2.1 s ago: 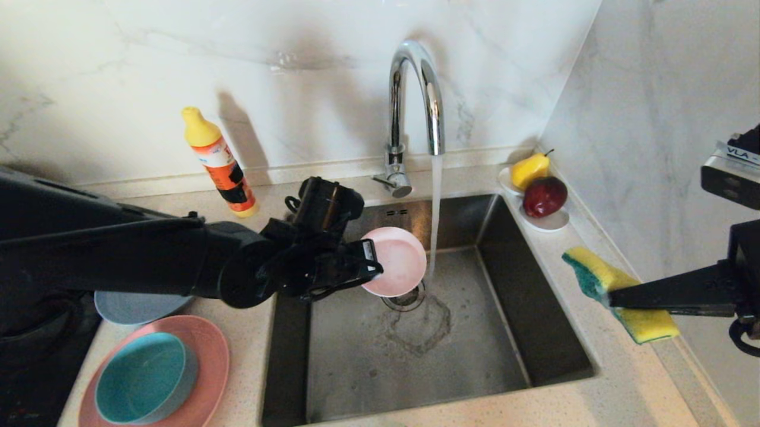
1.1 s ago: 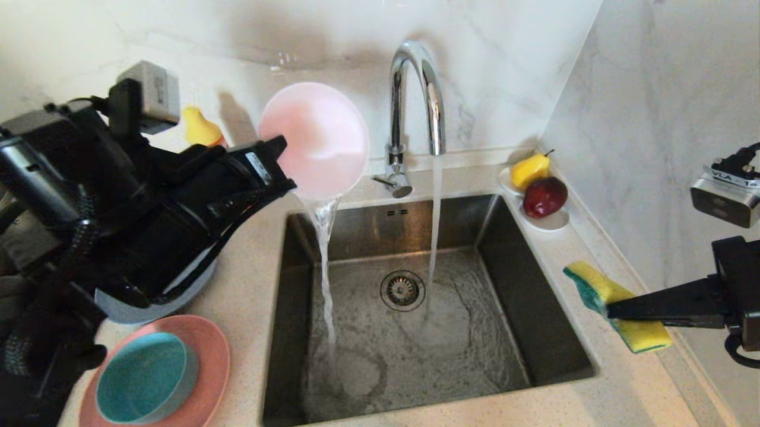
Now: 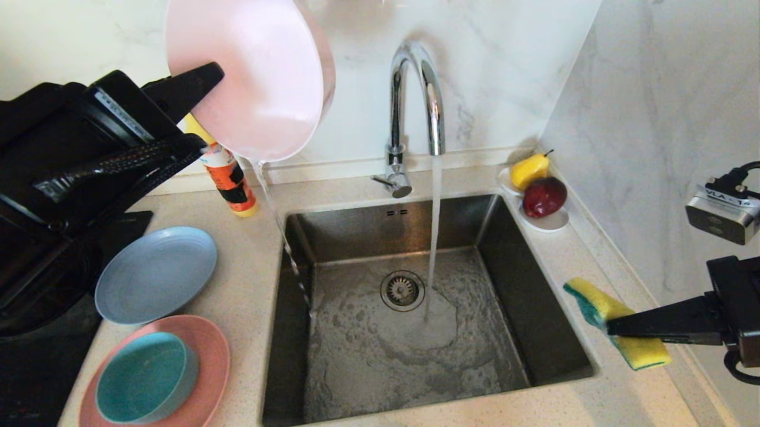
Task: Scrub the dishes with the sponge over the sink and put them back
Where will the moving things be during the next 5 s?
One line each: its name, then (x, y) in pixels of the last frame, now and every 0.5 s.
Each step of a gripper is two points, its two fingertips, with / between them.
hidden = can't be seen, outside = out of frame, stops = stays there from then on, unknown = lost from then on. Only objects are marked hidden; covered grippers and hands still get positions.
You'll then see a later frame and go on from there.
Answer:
pink bowl: (251, 66) (286, 177) (229, 214) (150, 208) (68, 197) (34, 236) (37, 264) (44, 270) (51, 268) stops
yellow and green sponge: (616, 324) (619, 317) (615, 313) (607, 315) (598, 319) (586, 323) (581, 330) (582, 333) (583, 337) stops
robot's left gripper: (214, 75)/(215, 74) (257, 172)/(258, 172) (200, 219)/(201, 218) (110, 216)/(111, 216) (29, 223)/(30, 222) outside (4, 296)/(4, 295) (10, 301)/(11, 300) (5, 292)/(27, 261) outside/(17, 223) (51, 315)/(52, 314)
robot's right gripper: (612, 327)/(612, 327) (614, 320)/(615, 320) (611, 316)/(612, 316) (600, 320)/(601, 321) (595, 321)/(596, 322) (583, 328)/(584, 328) (578, 333)/(578, 333) (579, 336)/(579, 336) (580, 339)/(581, 340) stops

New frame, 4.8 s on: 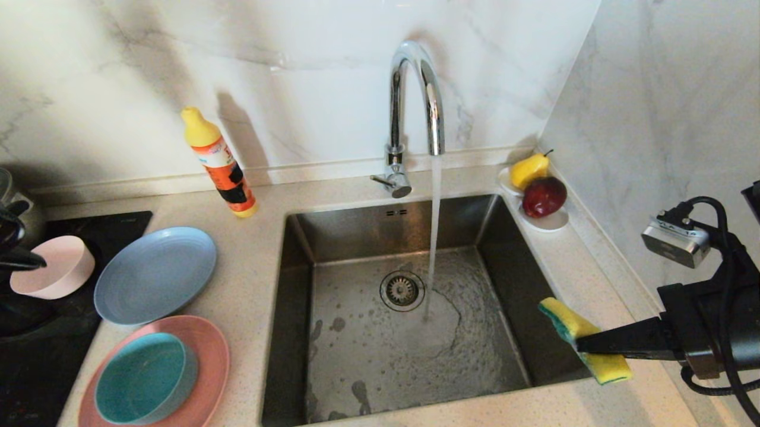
teal bowl: (146, 378) (146, 378) (146, 378) (146, 378) (146, 378) (149, 376) (141, 377) (120, 382) (112, 384) (112, 384) (113, 372)
pink plate: (154, 383) (154, 383) (154, 383) (154, 383) (154, 383) (155, 382) (146, 384) (125, 389) (116, 390) stops
robot's left gripper: (35, 268)/(36, 267) (67, 376)/(84, 366) (59, 397)/(117, 369) (82, 401)/(149, 367) (105, 388)/(170, 350) (116, 380)/(179, 343) (95, 381)/(164, 346) (64, 389)/(138, 354) (69, 397)/(140, 359) (82, 390)/(128, 365) (92, 377)/(94, 376)
robot's right gripper: (581, 345)/(582, 345) (585, 346)/(586, 346) (588, 352)/(589, 352) (592, 355)/(592, 355) (588, 351)/(588, 352) (581, 349)/(581, 350) (578, 347)/(579, 347) (575, 346)/(575, 346) (574, 345)/(575, 345) (572, 337)/(573, 338) (568, 335)/(569, 335)

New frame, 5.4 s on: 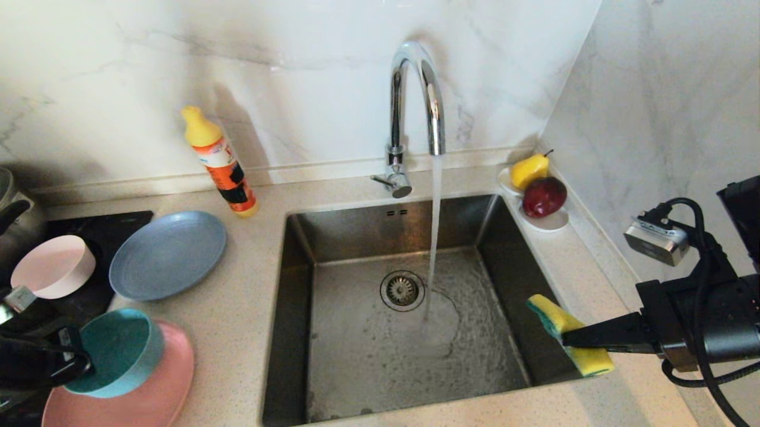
teal bowl: (114, 353) (76, 292) (177, 281) (288, 273) (360, 268) (400, 266) (414, 264) (422, 262) (423, 263) (395, 246) (349, 197)
robot's left gripper: (86, 373)/(88, 372) (52, 316)/(54, 314) (145, 274)/(147, 274) (271, 267)/(273, 267) (346, 278)/(347, 277) (369, 276)/(370, 275) (384, 275)/(386, 275) (391, 267)/(393, 267) (396, 273)/(397, 273) (358, 257)/(360, 257) (316, 210)/(318, 209)

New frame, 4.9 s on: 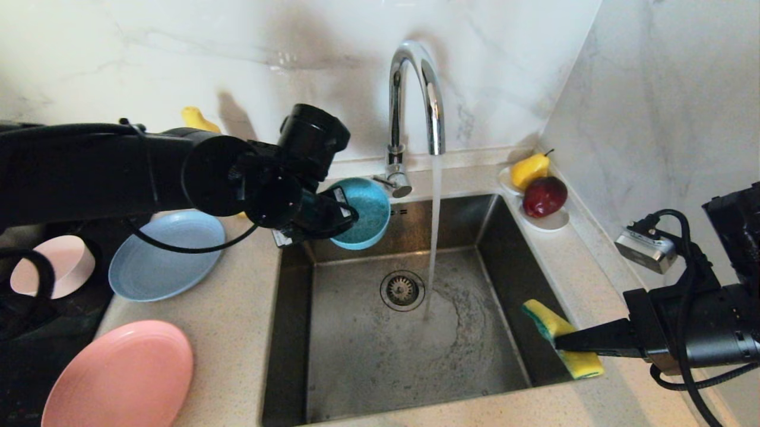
teal bowl: (355, 213) (333, 150) (316, 124) (300, 106) (287, 95) (294, 126) (297, 208) (303, 267) (335, 269) (370, 265) (377, 276)
yellow and green sponge: (563, 339) (561, 336) (560, 337) (560, 340) (561, 341) (563, 341) (555, 318) (528, 318) (483, 312) (437, 302) (399, 294)
robot's left gripper: (323, 225)/(325, 224) (302, 157)/(304, 157) (293, 120)/(295, 120) (286, 103)/(288, 103) (262, 81)/(264, 81) (267, 97)/(269, 97) (280, 198)/(282, 198) (276, 260)/(278, 260) (304, 258)/(306, 258) (333, 250)/(335, 250) (341, 258)/(343, 258)
robot's right gripper: (560, 343)/(561, 343) (558, 339)/(559, 340) (559, 338)/(560, 339) (561, 345)/(562, 345) (558, 345)/(559, 346) (560, 347)/(560, 347) (553, 323)/(554, 324) (527, 320)/(528, 321) (483, 314)/(484, 314) (435, 305)/(436, 305) (398, 296)/(399, 296)

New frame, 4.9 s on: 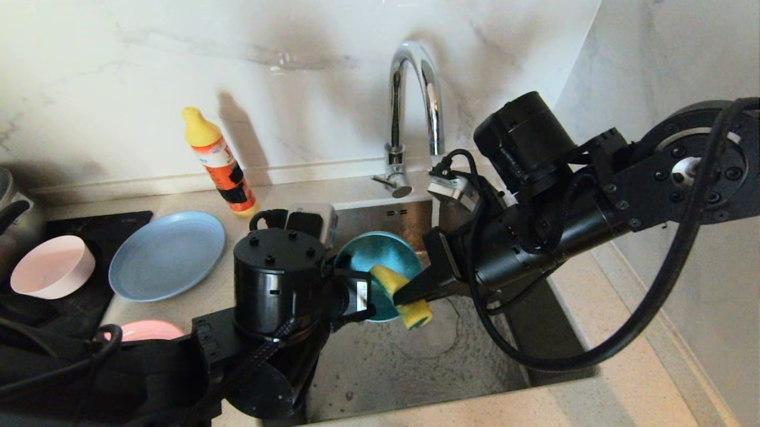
teal bowl: (378, 276) (376, 271) (375, 274) (373, 272) (370, 268) (365, 262) (367, 265) (365, 267) (360, 263) stops
yellow and green sponge: (400, 297) (393, 279) (380, 270) (399, 267) (399, 275) (379, 291) (386, 268) (416, 253) (402, 281) (382, 284) (419, 256)
robot's left gripper: (341, 258)/(343, 258) (339, 253)/(341, 254) (338, 256)/(340, 256) (337, 256)/(339, 256) (333, 249)/(335, 249) (335, 244)/(337, 244) (333, 249)/(336, 250) (329, 252)/(331, 252) (324, 245)/(326, 245) stops
robot's right gripper: (400, 298)/(401, 298) (393, 278)/(395, 278) (378, 272)/(379, 272) (402, 255)/(403, 255) (406, 284)/(407, 284) (369, 316)/(371, 316) (382, 266)/(383, 266) (420, 242)/(422, 242) (411, 283)/(412, 283) (375, 306)/(376, 306) (416, 240)/(417, 240)

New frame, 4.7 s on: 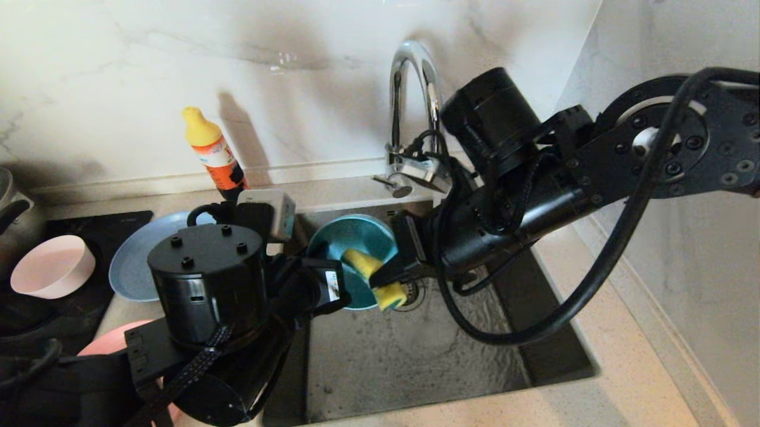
teal bowl: (354, 262) (359, 266) (383, 272) (400, 275) (400, 262) (407, 254) (414, 263) (416, 271) (418, 271) (396, 250) (355, 213)
yellow and green sponge: (374, 280) (458, 235) (546, 247) (600, 267) (608, 265) (610, 264) (609, 267) (604, 268) (599, 269) (592, 278) (587, 289)
robot's left gripper: (318, 247)/(321, 247) (322, 247)/(324, 247) (350, 259)/(352, 259) (374, 283)/(376, 283) (368, 264)/(369, 264) (380, 260)/(382, 259) (388, 264)/(390, 264) (389, 280)/(390, 280) (391, 274)/(393, 274) (370, 252)/(371, 251) (330, 220)/(331, 219)
robot's right gripper: (377, 279)/(378, 279) (458, 222)/(459, 222) (544, 245)/(545, 246) (606, 274)/(607, 275) (602, 269)/(603, 269) (609, 265)/(609, 266) (607, 266)/(607, 267) (601, 271)/(602, 272) (596, 270)/(597, 271) (592, 279)/(593, 280) (585, 293)/(585, 294)

